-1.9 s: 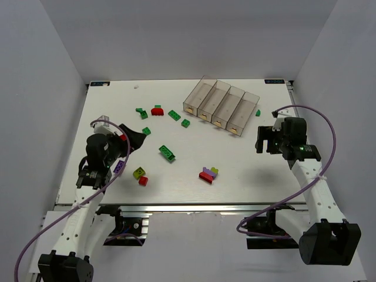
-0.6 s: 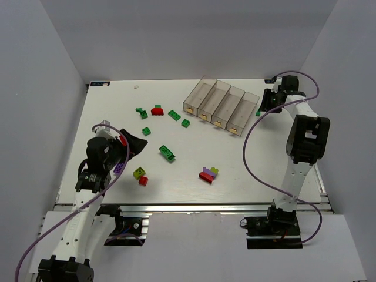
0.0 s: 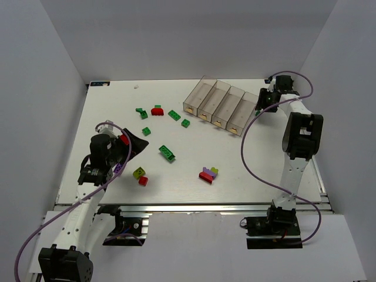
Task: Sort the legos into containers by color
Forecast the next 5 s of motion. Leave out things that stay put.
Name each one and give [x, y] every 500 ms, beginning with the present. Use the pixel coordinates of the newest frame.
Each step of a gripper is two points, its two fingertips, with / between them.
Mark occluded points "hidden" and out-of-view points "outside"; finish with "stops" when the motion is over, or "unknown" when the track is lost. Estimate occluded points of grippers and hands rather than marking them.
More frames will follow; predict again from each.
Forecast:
small green lego piece: [258, 113] hidden hidden hidden hidden [216, 93] [205, 88] [200, 97] [199, 102] stops
robot's left gripper: [135, 151]/[147, 142] [135, 150]/[147, 142] [135, 149]/[147, 141] [135, 149]/[147, 141] [135, 148]/[147, 140] [137, 151]/[149, 143] [135, 154]/[146, 146] [137, 157]/[149, 148] [151, 153]/[155, 150] [154, 157]/[170, 147] [157, 153]/[171, 145]
robot's right gripper: [256, 109]/[263, 111] [256, 113]/[263, 114] [258, 114]/[263, 115] [258, 113]/[263, 113] [263, 114]/[266, 114] [222, 98]/[224, 96] [201, 90]/[203, 88] [194, 94]/[201, 89] [207, 88]/[208, 87] [219, 133]/[226, 125] [222, 132]/[230, 124]

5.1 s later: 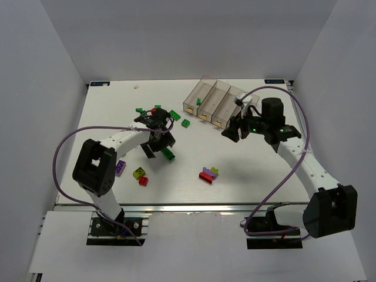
flat green 2x4 lego plate: [167, 153] [170, 153] [177, 154] [183, 153] [192, 146] [192, 146] [192, 146] [191, 146] [196, 119] [197, 102] hidden
long rounded green lego brick: [167, 155] [171, 155] [179, 155] [187, 155] [196, 148] [196, 148] [198, 148] [203, 147] [212, 138] [222, 134] [229, 137]
robot's left gripper: [155, 156]/[170, 147] [158, 153]/[170, 146] [160, 153]/[169, 148] [167, 148]/[172, 145] [188, 144]/[191, 143] [195, 136]/[196, 137] [196, 136]/[197, 137] [195, 138]/[196, 138] [193, 136]/[193, 137] [197, 98]/[202, 97] [195, 90]/[201, 89]
robot's right gripper: [222, 133]/[229, 124] [224, 134]/[231, 126] [224, 134]/[232, 126] [223, 135]/[230, 128] [209, 147]/[212, 146] [198, 153]/[197, 151] [194, 150]/[193, 148] [195, 151]/[194, 150] [202, 148]/[201, 146] [212, 138]/[214, 134] [223, 139]/[226, 135]

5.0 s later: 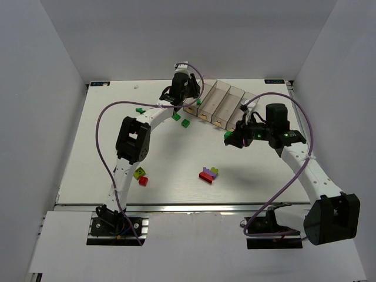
long rounded green lego brick: [229, 137] [227, 129] [211, 98] [200, 85] [194, 87] [195, 90] [194, 94] [193, 98] [192, 101] stops
robot's left gripper: [193, 88]/[199, 87] [192, 89]/[195, 89] [155, 118]/[160, 116] [138, 146]/[147, 142] [135, 151]/[145, 146] [134, 151]/[144, 145] [135, 145]/[147, 138] [135, 128]/[147, 121] [141, 116]/[151, 112] [140, 111]/[149, 108] [136, 118]/[146, 115]
robot's right gripper: [225, 140]/[228, 136] [224, 132]/[227, 128] [209, 99]/[214, 96] [198, 89]/[203, 86] [193, 90]/[198, 86] [193, 92]/[199, 87] [194, 96]/[201, 89] [207, 122]/[211, 110] [221, 142]/[226, 130] [224, 141]/[230, 130] [224, 139]/[230, 129]

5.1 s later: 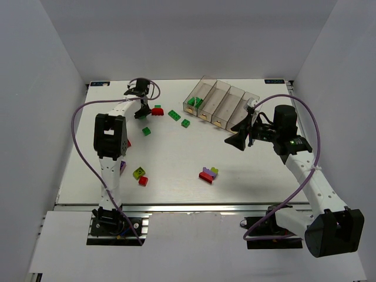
square green lego brick: [143, 116] [144, 125] hidden hidden hidden [196, 99] hidden hidden hidden hidden hidden
robot's left gripper: [139, 117]/[144, 115] [141, 127]/[147, 124] [176, 101]/[181, 99] [196, 93]/[201, 91] [194, 95]/[202, 93] [183, 103]/[183, 103] [136, 136]/[147, 130] [127, 152]/[140, 144] stops
robot's right gripper: [225, 139]/[231, 129] [229, 131]/[229, 131] [226, 128]/[226, 127] [226, 125]/[227, 124] [226, 126]/[230, 122] [210, 121]/[213, 118] [183, 127]/[191, 117] [185, 133]/[192, 123] [183, 130]/[189, 121] [184, 129]/[186, 125] [180, 126]/[183, 121]

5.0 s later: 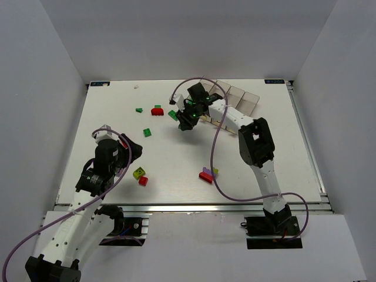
square green lego brick: [182, 126] [178, 104] [191, 93] [196, 91] [200, 92] [204, 93] stops
square green lego brick: [147, 132] [147, 132] [147, 132] [147, 132] [147, 132] [147, 132] [148, 132] [147, 133] [152, 131] [177, 107] hidden
robot's left gripper: [128, 154]/[140, 146] [129, 155]/[141, 147] [129, 156]/[141, 148] [131, 154]/[143, 146] [142, 141]/[142, 141] [139, 139]/[153, 133] [142, 132]/[153, 129] [142, 131]/[151, 129] [142, 134]/[151, 133] [158, 128]/[166, 126] [194, 84]/[199, 81]
robot's right gripper: [182, 129]/[184, 125] [179, 106]/[182, 101] [192, 92]/[197, 89] [192, 96]/[202, 90] [206, 97]/[207, 96] [210, 140]/[214, 133] [212, 138]/[217, 130] [214, 136]/[219, 128] [214, 135]/[219, 128] [214, 136]/[219, 129] [221, 128]/[221, 128]

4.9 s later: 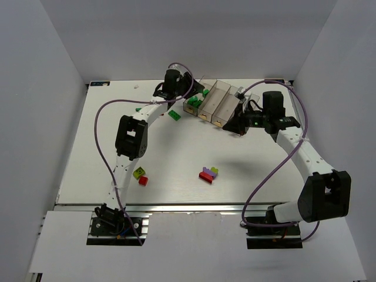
flat green 2x4 lego plate: [174, 115] [174, 115] [174, 115] [174, 115] [174, 115] [174, 117] [172, 117] [199, 88] [199, 92] [199, 96] [199, 97]
robot's left gripper: [197, 91]/[203, 87] [194, 94]/[202, 89] [180, 95]/[193, 89] [123, 119]/[139, 109] [107, 148]/[123, 136] [108, 155]/[124, 142] [111, 156]/[126, 143] [119, 153]/[133, 142] [122, 152]/[136, 141] [124, 152]/[138, 141] [136, 132]/[137, 132]
robot's right gripper: [223, 127]/[223, 127] [224, 127]/[224, 127] [217, 125]/[221, 119] [173, 125]/[182, 113] [170, 119]/[179, 110] [170, 120]/[177, 113] [170, 125]/[173, 121] [177, 92]/[181, 87] [201, 93]/[206, 91] [194, 96]/[202, 91] [202, 96]/[202, 95]

